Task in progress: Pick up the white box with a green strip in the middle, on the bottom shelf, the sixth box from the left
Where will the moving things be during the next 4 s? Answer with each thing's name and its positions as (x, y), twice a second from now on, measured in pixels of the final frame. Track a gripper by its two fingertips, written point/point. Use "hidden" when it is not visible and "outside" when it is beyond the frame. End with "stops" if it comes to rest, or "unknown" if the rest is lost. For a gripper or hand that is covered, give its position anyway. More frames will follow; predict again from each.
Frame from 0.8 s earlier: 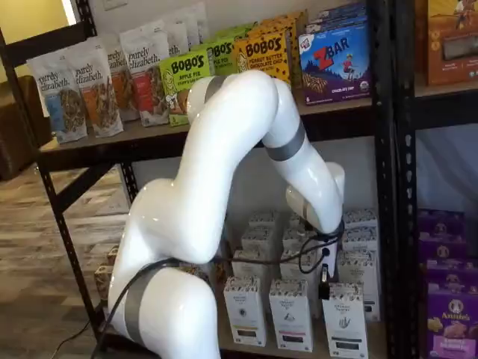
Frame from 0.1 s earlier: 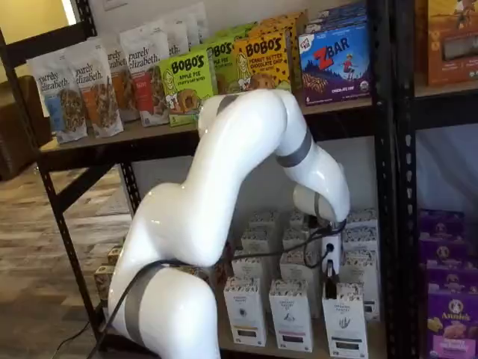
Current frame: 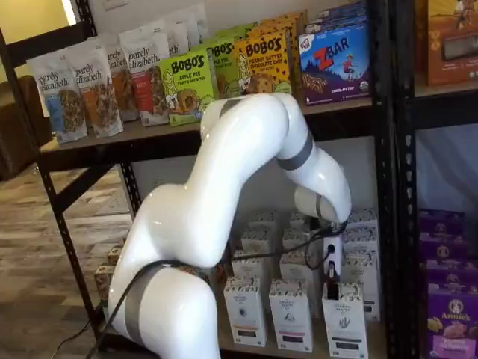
white box with green strip: (345, 321) (345, 321) (345, 321) (345, 321) (346, 321) (344, 321) (335, 321) (319, 318) (308, 311)
gripper: (333, 295)/(334, 273) (339, 305)/(340, 282) (340, 314)/(341, 292) (340, 315)/(341, 298) (340, 315)/(341, 300) (340, 312)/(341, 299) (329, 313)/(330, 299) (312, 308)/(314, 294) (298, 296)/(300, 282)

